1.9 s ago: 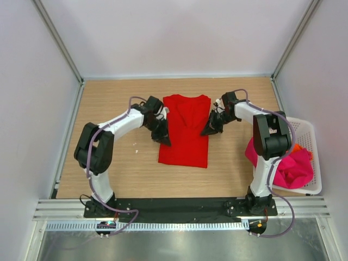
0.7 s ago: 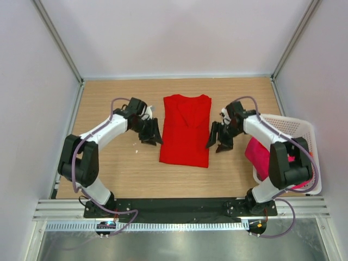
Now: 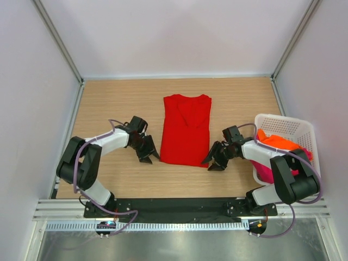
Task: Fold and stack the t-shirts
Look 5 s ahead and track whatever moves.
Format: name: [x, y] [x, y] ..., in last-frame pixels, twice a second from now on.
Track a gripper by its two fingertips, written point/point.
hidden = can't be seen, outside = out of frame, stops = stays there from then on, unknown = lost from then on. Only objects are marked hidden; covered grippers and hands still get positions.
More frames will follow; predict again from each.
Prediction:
red t-shirt: [186, 131] [186, 131] [186, 131] [186, 131] [185, 132] [183, 143] [180, 143] [178, 135] [178, 132] [178, 130] [179, 127]
robot's left gripper: [153, 162]/[159, 158] [153, 158]/[161, 153] [155, 160]/[163, 154] [159, 162]/[165, 157] [163, 160]/[164, 160] [160, 179]/[160, 179] [159, 166]/[159, 166] [157, 131]/[157, 131] [160, 118]/[160, 118] [162, 113]/[162, 113] [157, 107]/[162, 104]
robot's right gripper: [202, 163]/[209, 169] [206, 165]/[208, 167] [207, 166]/[207, 166] [207, 166]/[207, 166] [207, 165]/[208, 165] [208, 179]/[209, 179] [208, 168]/[208, 168] [201, 134]/[202, 134] [202, 123]/[202, 123] [200, 116]/[201, 116] [204, 110]/[211, 113]

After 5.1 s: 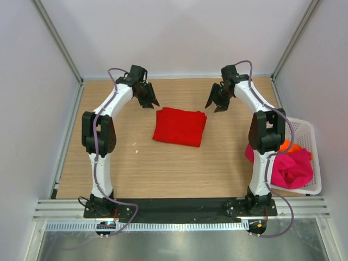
robot's left gripper: [155, 107]/[159, 105] [171, 118]/[172, 118] [172, 119]/[173, 119] [175, 114]/[176, 113] [173, 112]/[173, 112] [171, 108]/[172, 107] [167, 134]/[168, 134] [174, 123]/[175, 123] [174, 125]/[176, 124] [156, 107]/[164, 103] [150, 120]/[160, 117]
robot's right gripper: [206, 108]/[214, 112] [189, 113]/[189, 113] [189, 112]/[189, 112] [186, 115]/[186, 115] [189, 140]/[189, 140] [187, 139]/[187, 139] [190, 147]/[190, 147] [177, 136]/[177, 136] [184, 140]/[184, 140] [192, 145]/[192, 145] [195, 133]/[195, 133]

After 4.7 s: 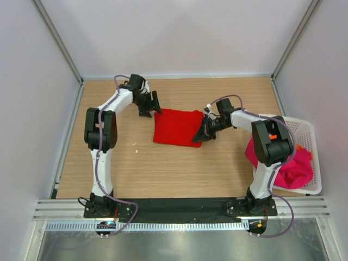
red t-shirt: [178, 128] [178, 128] [178, 128] [179, 128] [174, 127] [139, 117] [117, 106] [112, 100] [108, 97] [105, 95] [103, 94]
robot's left gripper: [153, 116]/[162, 113] [152, 119]/[163, 117] [155, 116]/[166, 114] [161, 116]/[169, 114] [162, 117]/[162, 117] [125, 105]/[126, 105] [103, 87]/[104, 87] [98, 88]/[98, 88] [95, 88]/[95, 88] [92, 87]/[92, 87] [87, 86]/[90, 84]
robot's right gripper: [193, 141]/[193, 141] [197, 137]/[197, 137] [198, 141]/[198, 141] [198, 143]/[198, 143] [202, 147]/[202, 147] [199, 155]/[199, 155] [195, 149]/[195, 149] [193, 144]/[193, 144] [192, 142]/[192, 142] stops

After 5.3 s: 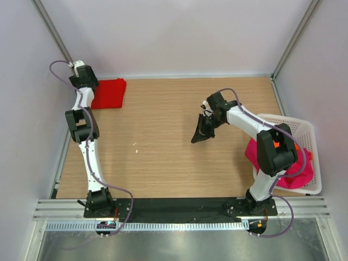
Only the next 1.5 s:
robot's left gripper: [80, 89]/[92, 83] [84, 88]/[102, 81] [128, 139]/[143, 135] [144, 162]/[149, 159]
robot's right gripper: [192, 142]/[192, 142] [201, 147]/[201, 147] [200, 154]/[208, 159] [205, 164]/[214, 171]

